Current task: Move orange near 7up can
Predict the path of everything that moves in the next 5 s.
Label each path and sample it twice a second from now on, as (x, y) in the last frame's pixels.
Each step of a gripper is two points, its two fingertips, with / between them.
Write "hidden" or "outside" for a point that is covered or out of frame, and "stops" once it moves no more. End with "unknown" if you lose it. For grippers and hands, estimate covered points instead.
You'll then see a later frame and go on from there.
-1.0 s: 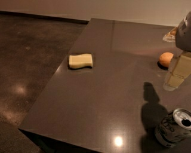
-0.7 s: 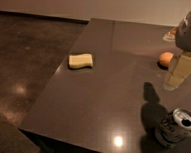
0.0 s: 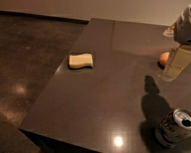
robot gripper with beige fingers: (167, 79)/(165, 34) (165, 74)/(164, 34) (165, 72)/(164, 35) (166, 70)/(164, 38) (167, 70)/(165, 39) (168, 70)/(167, 40) (170, 70)/(169, 41) (170, 70)/(168, 42) (169, 71)/(168, 43) (167, 70)/(166, 48) (166, 68)/(165, 54)

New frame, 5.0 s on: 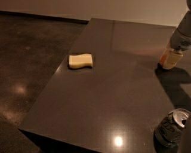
orange: (167, 61) (167, 60) (164, 61) (161, 68) (157, 75) (154, 83) (152, 92) (150, 100) (146, 108) stops
robot gripper with beige fingers: (166, 68)/(165, 54) (165, 67)/(165, 53) (162, 69)/(161, 53) (159, 75)/(158, 59) (153, 83)/(156, 66) (147, 92)/(155, 74) (144, 100)/(153, 82) (142, 108)/(150, 91) (138, 116)/(147, 99) stops

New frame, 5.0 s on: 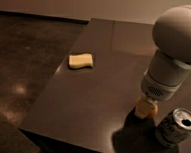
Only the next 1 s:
robot gripper with beige fingers: (139, 117)/(147, 99) (135, 121)/(150, 89) (135, 116)/(152, 82)

